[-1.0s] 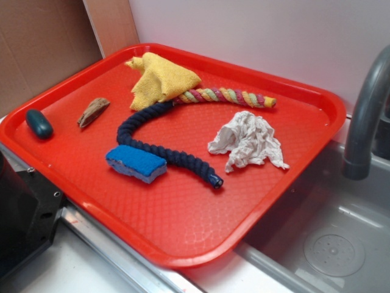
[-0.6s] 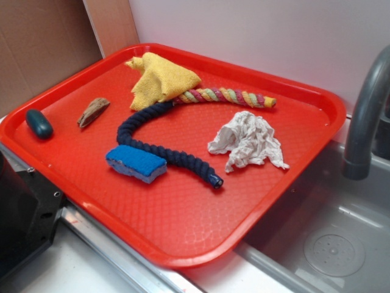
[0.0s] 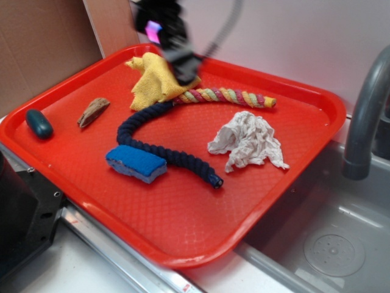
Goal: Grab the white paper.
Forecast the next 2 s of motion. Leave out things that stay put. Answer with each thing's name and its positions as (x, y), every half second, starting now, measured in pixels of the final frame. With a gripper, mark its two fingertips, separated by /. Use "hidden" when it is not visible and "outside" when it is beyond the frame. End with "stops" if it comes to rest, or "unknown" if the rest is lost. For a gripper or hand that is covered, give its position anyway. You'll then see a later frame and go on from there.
crumpled white paper: (247, 142) (246, 141) (241, 139) (235, 137) (230, 136)
robot's right gripper: (166, 46)/(187, 75) (245, 101)/(255, 127) (233, 117)/(237, 146) (227, 124)/(231, 148) (211, 112)/(215, 122)

